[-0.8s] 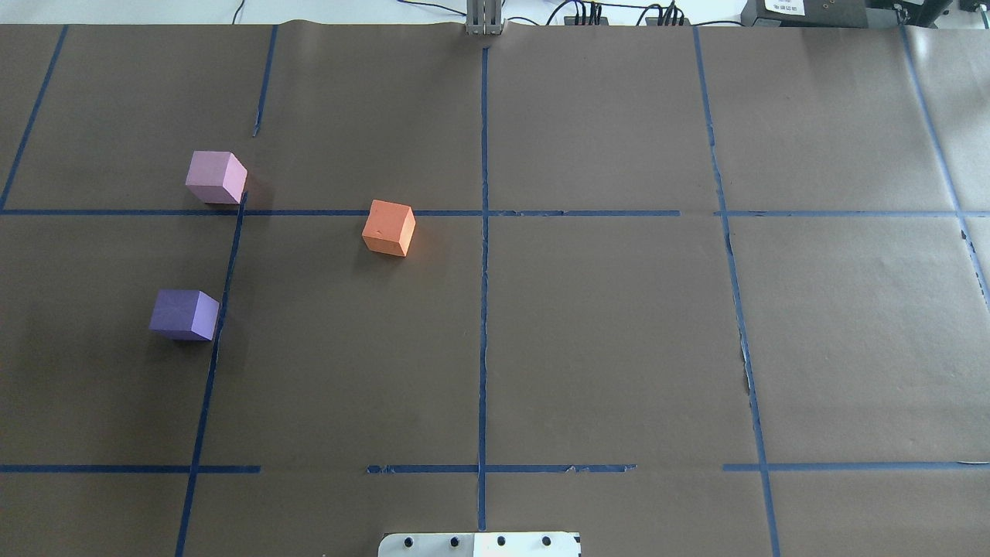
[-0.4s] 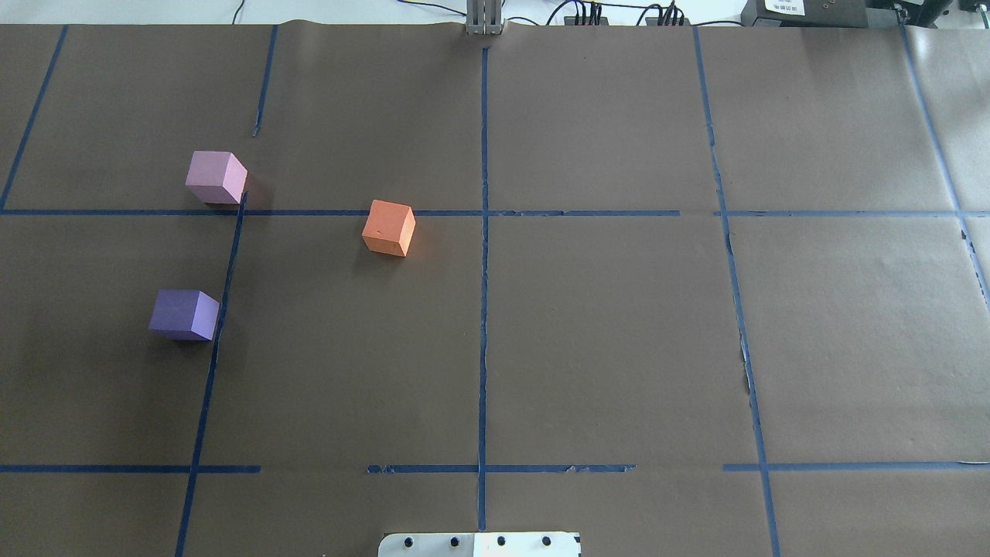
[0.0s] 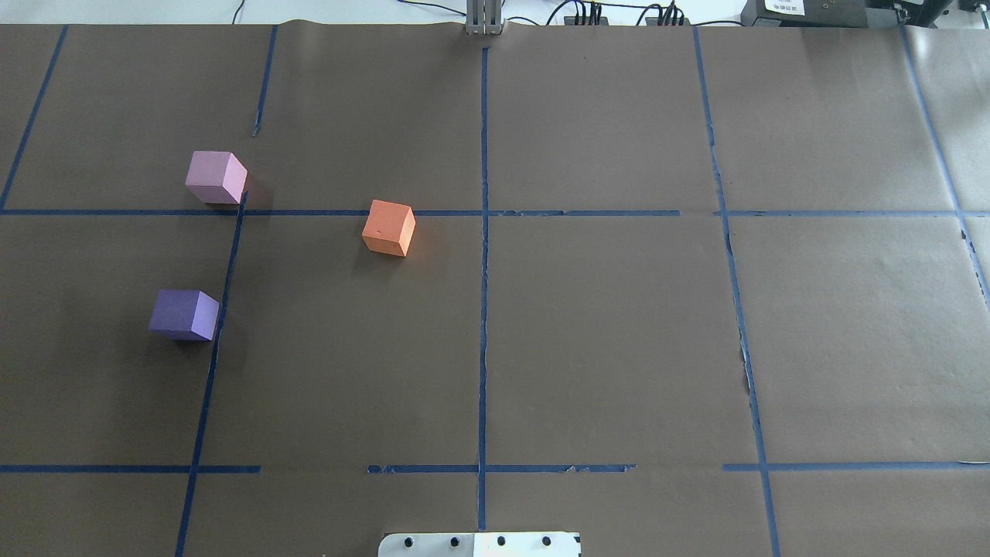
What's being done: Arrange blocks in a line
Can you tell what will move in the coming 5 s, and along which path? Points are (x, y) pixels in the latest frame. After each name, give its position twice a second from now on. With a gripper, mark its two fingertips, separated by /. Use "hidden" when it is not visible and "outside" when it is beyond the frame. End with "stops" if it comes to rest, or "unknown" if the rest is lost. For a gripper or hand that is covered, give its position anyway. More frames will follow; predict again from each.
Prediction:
orange block: (388, 227) (388, 227) (388, 227) (388, 227) (388, 227) (387, 226) (336, 224) (266, 221) (209, 225) (185, 234) (196, 240)
robot's left gripper: outside (62, 132)/(115, 145) (258, 171)/(313, 182) (332, 201)/(386, 208) (356, 216)/(409, 223) (356, 232)/(407, 239) (370, 238)/(401, 242) (290, 228)/(321, 230) (187, 237)/(219, 239) (174, 244)/(206, 246) (183, 249)/(215, 251)

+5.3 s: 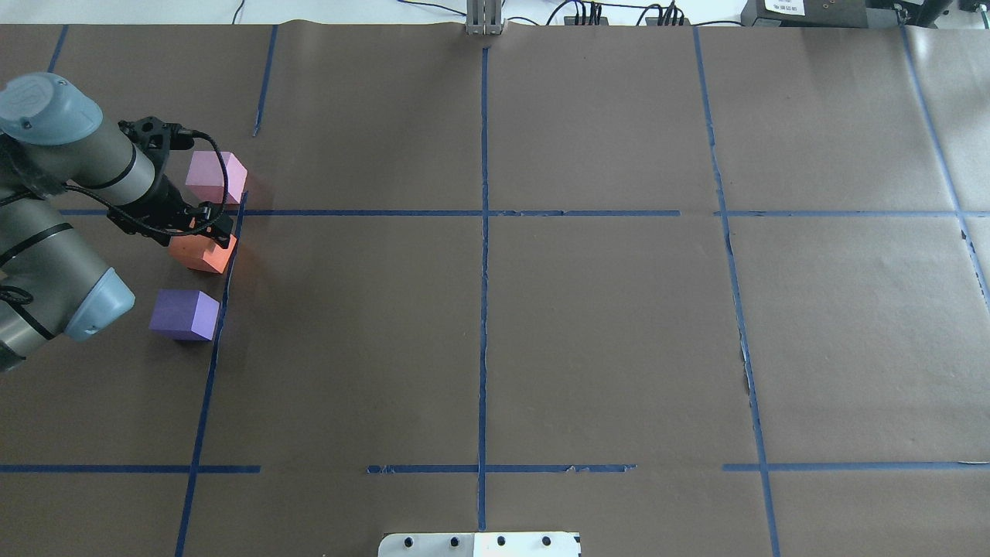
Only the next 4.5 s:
robot's left gripper: (173, 245)/(225, 248) (114, 190)/(172, 195) outside outside outside stops

